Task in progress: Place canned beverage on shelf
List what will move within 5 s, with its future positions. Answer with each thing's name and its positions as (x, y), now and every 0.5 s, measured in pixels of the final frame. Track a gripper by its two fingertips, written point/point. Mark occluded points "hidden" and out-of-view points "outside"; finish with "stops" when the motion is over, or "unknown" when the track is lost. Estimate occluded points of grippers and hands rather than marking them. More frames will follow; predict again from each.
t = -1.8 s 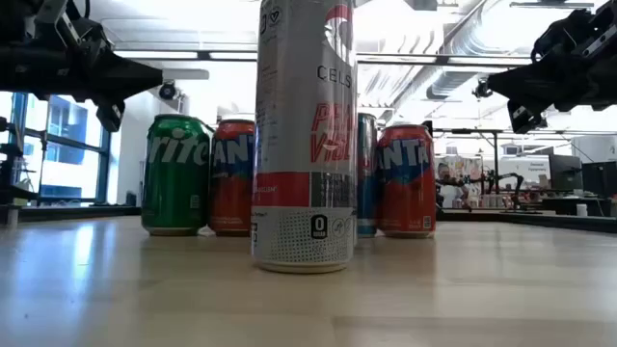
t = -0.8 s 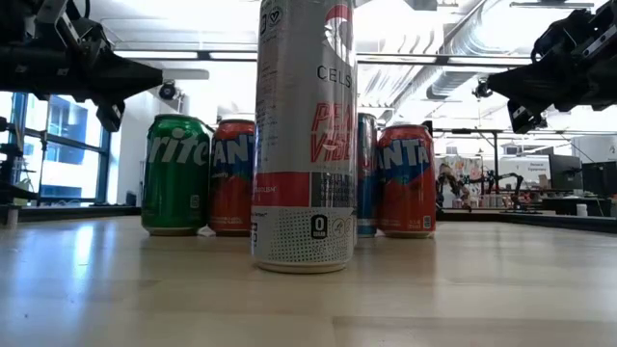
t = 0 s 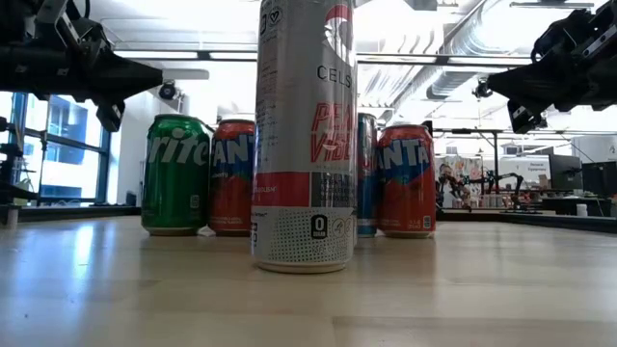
robot's left gripper: (163, 81)/(163, 81) (163, 81)/(163, 81) (163, 81)/(163, 81) (163, 81)/(163, 81) (163, 81)/(163, 81) (163, 81)/(163, 81) (163, 81)/(163, 81) (163, 77)/(163, 77) (164, 50)/(164, 49) outside outside

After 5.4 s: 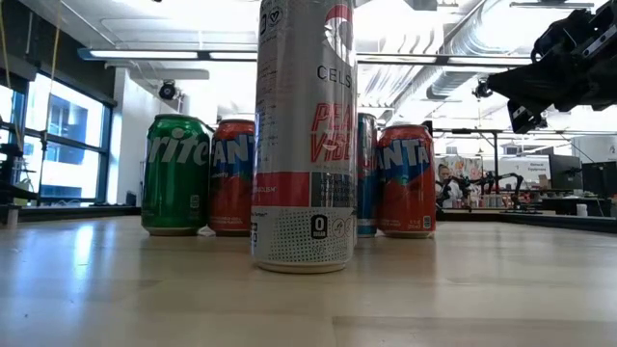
green Sprite can: (176, 174) (176, 174) (176, 174) (176, 174) (176, 174) (178, 175) (177, 174) (202, 42) (242, 107) hidden hidden
robot's left gripper: outside outside (170, 30)/outside (174, 71)/(158, 25) (184, 120)/(170, 89) (192, 152)/(180, 140) (187, 155)/(178, 148) (205, 34)/(201, 13) (244, 91)/(252, 86) (248, 142)/(262, 139) (256, 149)/(273, 145)

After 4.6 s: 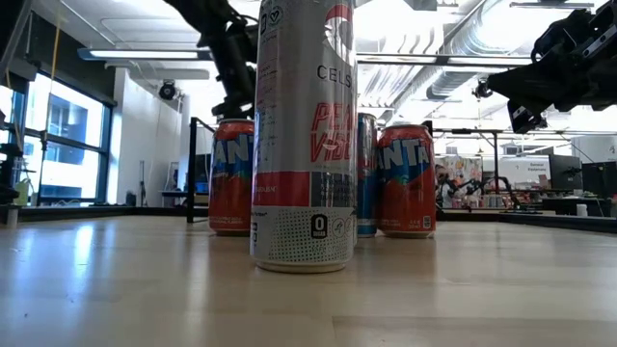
robot's left gripper: (251, 141)/(266, 138) (257, 152)/(274, 148) (256, 154)/(274, 150) (255, 155)/(274, 151) (251, 142)/(277, 134) (235, 119)/(267, 111) (243, 115)/(277, 105) (247, 123)/(282, 119) (242, 136)/(279, 133) (233, 148)/(273, 144) (234, 148)/(273, 144)

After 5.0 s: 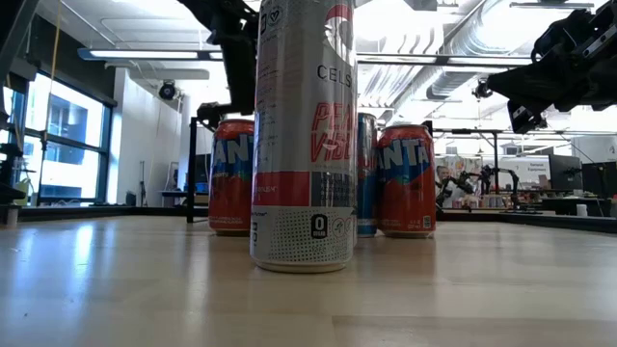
robot's left gripper: (234, 148)/(273, 144) (252, 157)/(289, 147) (257, 160)/(291, 150) (261, 150)/(283, 145) (261, 136)/(277, 130) (258, 145)/(273, 139) (262, 153)/(277, 147) (258, 154)/(274, 149) (257, 155)/(275, 149) (256, 155)/(275, 149) (255, 148)/(278, 139)

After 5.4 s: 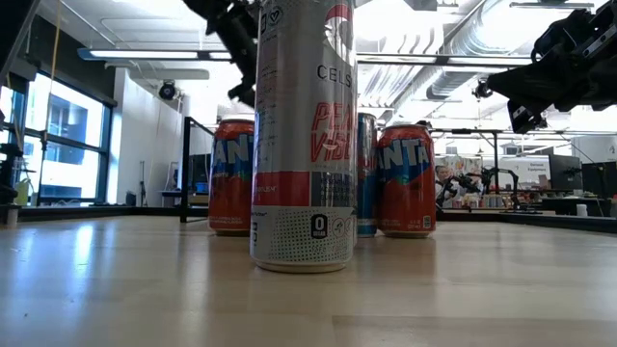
robot's left gripper: (268, 115)/(290, 105) (283, 76)/(301, 60) (288, 91)/(301, 84) (305, 140)/(305, 140) (289, 159)/(289, 159) (271, 161)/(271, 161) (259, 162)/(259, 162) (251, 162)/(251, 162) (252, 151)/(252, 151) (243, 101)/(243, 101) (216, 132)/(216, 132)

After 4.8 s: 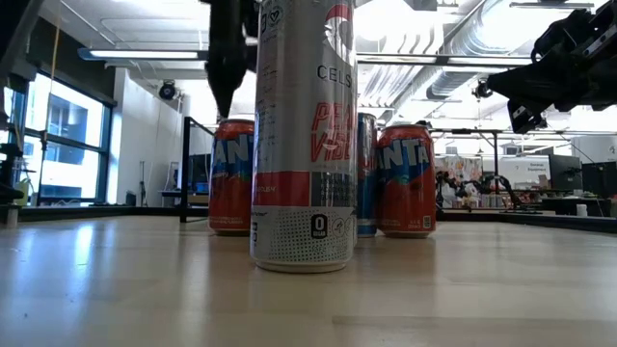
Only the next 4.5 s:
robot's left gripper: (221, 120)/(221, 120) (216, 142)/(216, 142) (222, 144)/(222, 144) (230, 144)/(230, 144) (240, 141)/(240, 141) (240, 129)/(240, 129) (227, 110)/(227, 110) (196, 106)/(196, 106) (189, 145)/(189, 145) (202, 160)/(202, 160)

